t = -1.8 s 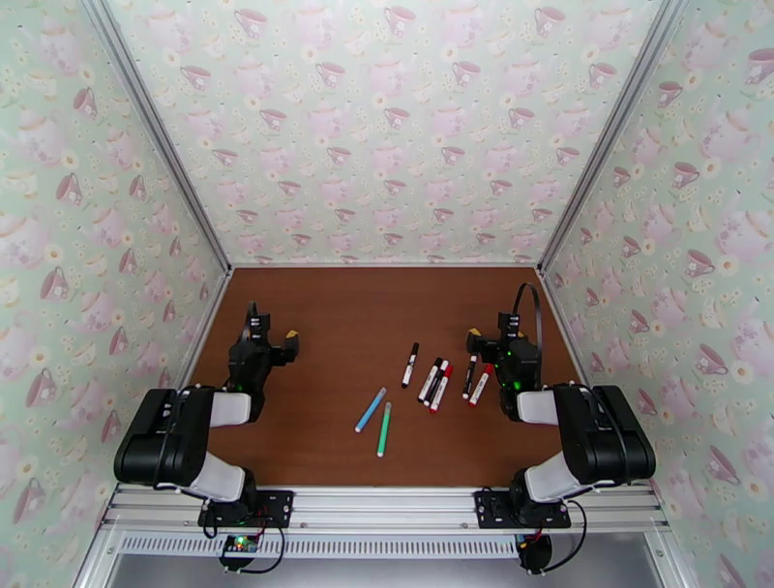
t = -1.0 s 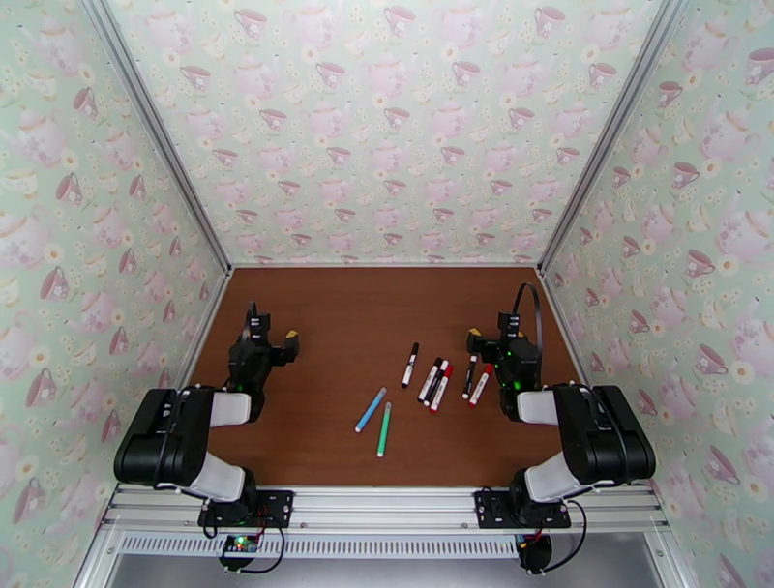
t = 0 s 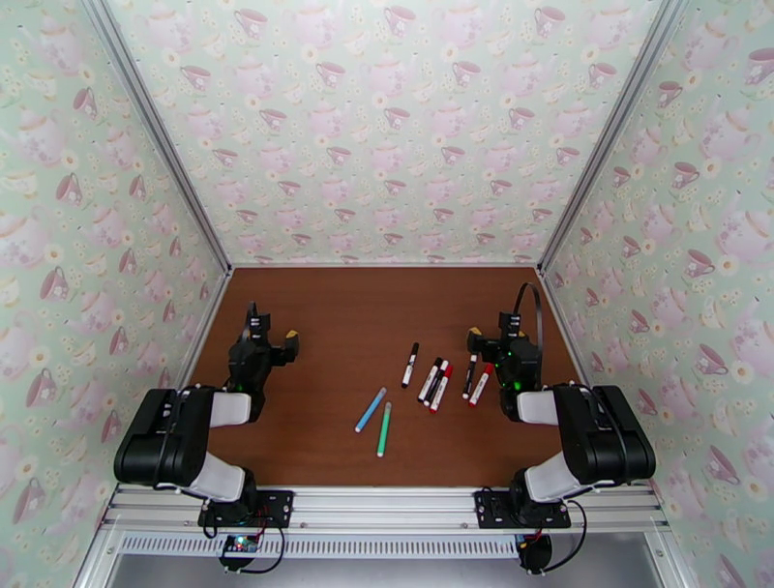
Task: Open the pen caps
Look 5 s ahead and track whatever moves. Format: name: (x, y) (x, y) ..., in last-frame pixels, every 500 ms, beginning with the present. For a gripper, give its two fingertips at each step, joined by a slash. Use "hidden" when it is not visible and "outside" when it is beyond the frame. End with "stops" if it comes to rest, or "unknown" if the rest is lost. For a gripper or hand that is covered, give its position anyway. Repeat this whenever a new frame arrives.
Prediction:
blue pen: (370, 410) (370, 410) (370, 410) (370, 410) (370, 410) (370, 410) (370, 410) (371, 410) (376, 402) (381, 397) (384, 397)
clear pen cap: (381, 393) (381, 393) (381, 393) (381, 393) (381, 393) (381, 393) (381, 393) hidden hidden (391, 374) (394, 374)
left gripper: (291, 332)/(242, 333) (295, 322)/(244, 324) (327, 331)/(280, 324) (368, 357)/(330, 342) (375, 390)/(351, 371) (379, 407)/(362, 394) (379, 413)/(363, 403) (374, 410)/(368, 407) (380, 401)/(375, 397) (386, 394)/(381, 391) (389, 394)/(384, 391)
right gripper: (474, 329)/(522, 334) (478, 321)/(528, 325) (484, 312)/(532, 316) (476, 321)/(519, 326) (443, 345)/(479, 353) (426, 363)/(462, 368) (426, 369)/(461, 373) (426, 370)/(461, 374) (417, 364)/(449, 369) (405, 358)/(434, 366) (392, 356)/(414, 368)

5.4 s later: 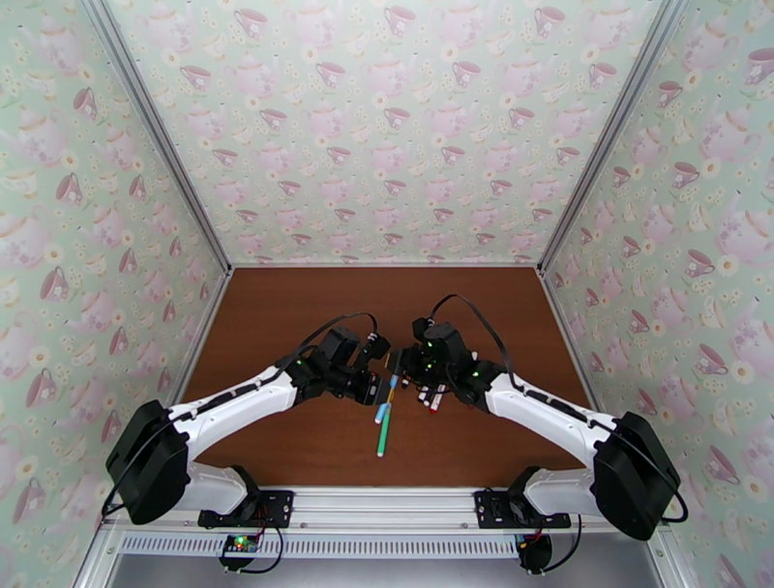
blue pen: (387, 396) (389, 394) (388, 393) (384, 391) (381, 389) (376, 389) (369, 391) (362, 393) (330, 372) (319, 364) (318, 364)
left gripper: (392, 394)/(386, 391) (393, 393)/(387, 389) (393, 392)/(387, 389) (390, 393)/(384, 389) (387, 393)/(380, 389) (382, 394)/(376, 390) (375, 396)/(369, 392) (369, 398)/(363, 394) (335, 374)/(328, 372) (323, 366)/(316, 364) (322, 365)/(314, 363)
right gripper: (387, 359)/(405, 371) (389, 360)/(401, 368) (390, 360)/(397, 366) (387, 358)/(395, 364) (384, 356)/(392, 362) (385, 350)/(393, 356) (392, 339)/(400, 345) (399, 328)/(406, 334) (392, 343)/(399, 347) (391, 360)/(398, 362) (398, 365)/(406, 367)

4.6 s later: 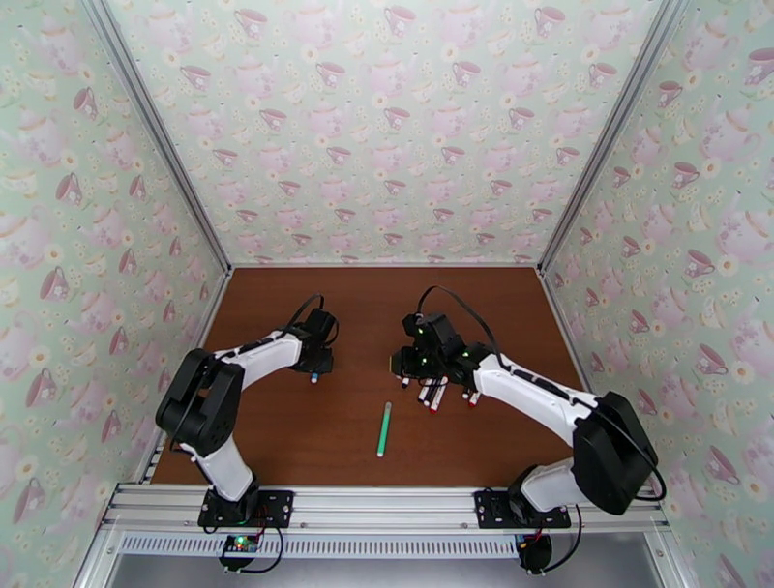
left gripper: (322, 365)/(314, 363) (322, 365)/(314, 363) (326, 366)/(310, 363) (345, 360)/(317, 353) (363, 354)/(325, 344) (360, 357)/(323, 347) (360, 358)/(323, 348) (360, 359)/(323, 350) (371, 374)/(335, 363) (385, 390)/(352, 378) (393, 408)/(367, 398)
right gripper: (391, 363)/(398, 365) (400, 365)/(408, 368) (405, 360)/(413, 363) (426, 350)/(433, 351) (447, 339)/(453, 340) (452, 338)/(458, 338) (452, 341)/(458, 341) (449, 342)/(462, 342) (449, 342)/(469, 345) (447, 348)/(473, 354) (443, 363)/(471, 368)

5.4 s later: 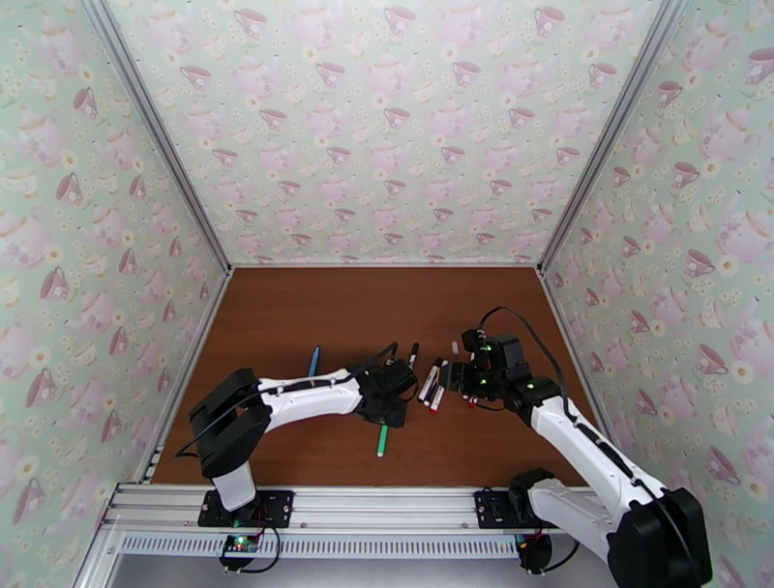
green pen: (385, 431) (384, 430) (386, 424) (399, 403) (415, 396) (419, 393) (418, 390) (415, 385) (412, 384) (412, 387) (398, 382)
clear pen cap: hidden hidden hidden (407, 380) (423, 374) (427, 371) (427, 368) (424, 363) (423, 361) hidden hidden
left gripper: (397, 421)/(376, 414) (392, 428)/(377, 423) (390, 420)/(384, 418) (405, 397)/(399, 393) (418, 390)/(414, 386) (423, 387)/(418, 383) (421, 389)/(416, 385) (418, 391)/(412, 387) (417, 388)/(411, 384) (417, 394)/(410, 389) (404, 388)/(397, 384)
right gripper: (440, 374)/(469, 377) (440, 376)/(469, 380) (438, 375)/(467, 379) (426, 367)/(455, 373) (422, 358)/(444, 368) (420, 359)/(436, 369) (418, 356)/(429, 364) (418, 352)/(426, 359) (416, 351)/(425, 357) (426, 334)/(433, 340) (440, 329)/(447, 333)

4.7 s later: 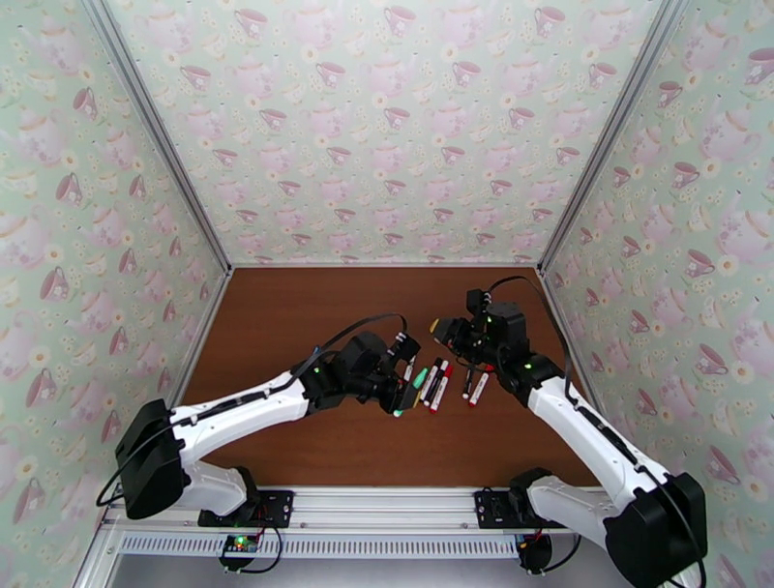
green pen: (412, 391) (389, 376) (370, 364) (368, 365) (366, 367) (366, 367) (366, 367) (355, 365) (346, 359) (337, 359) (329, 365)
left gripper: (417, 398)/(410, 393) (396, 382)/(388, 378) (378, 369)/(371, 367) (376, 370)/(369, 367) (374, 370)/(368, 368) (375, 370)/(368, 368) (375, 370)/(368, 368) (363, 368)/(356, 365) (351, 364)/(343, 361) (341, 364)/(333, 361) (334, 367)/(327, 365)
right gripper: (433, 324)/(440, 330) (445, 332)/(452, 335) (455, 338)/(461, 339) (457, 340)/(463, 341) (460, 342)/(466, 342) (458, 341)/(469, 341) (460, 336)/(476, 338) (437, 358)/(462, 360) (416, 370)/(445, 374) (409, 373)/(439, 377) (409, 374)/(439, 377)

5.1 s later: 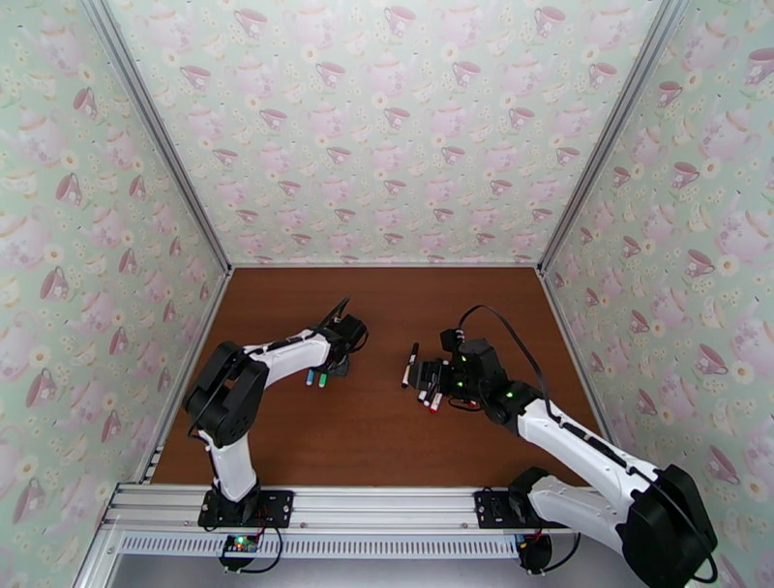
left gripper: (333, 368)/(325, 365) (333, 370)/(322, 367) (346, 366)/(327, 361) (376, 363)/(353, 357) (411, 364)/(392, 356) (411, 365)/(396, 359) (411, 367)/(400, 362) (411, 368)/(404, 365) (406, 372)/(398, 369) (400, 376)/(393, 372) (399, 372)/(391, 369)
right gripper: (409, 374)/(439, 377) (409, 374)/(439, 377) (411, 374)/(441, 378) (417, 378)/(447, 381) (424, 385)/(456, 388) (425, 386)/(457, 389) (426, 386)/(458, 390) (427, 387)/(458, 391) (421, 379)/(453, 383) (416, 370)/(447, 375) (409, 352)/(435, 361)

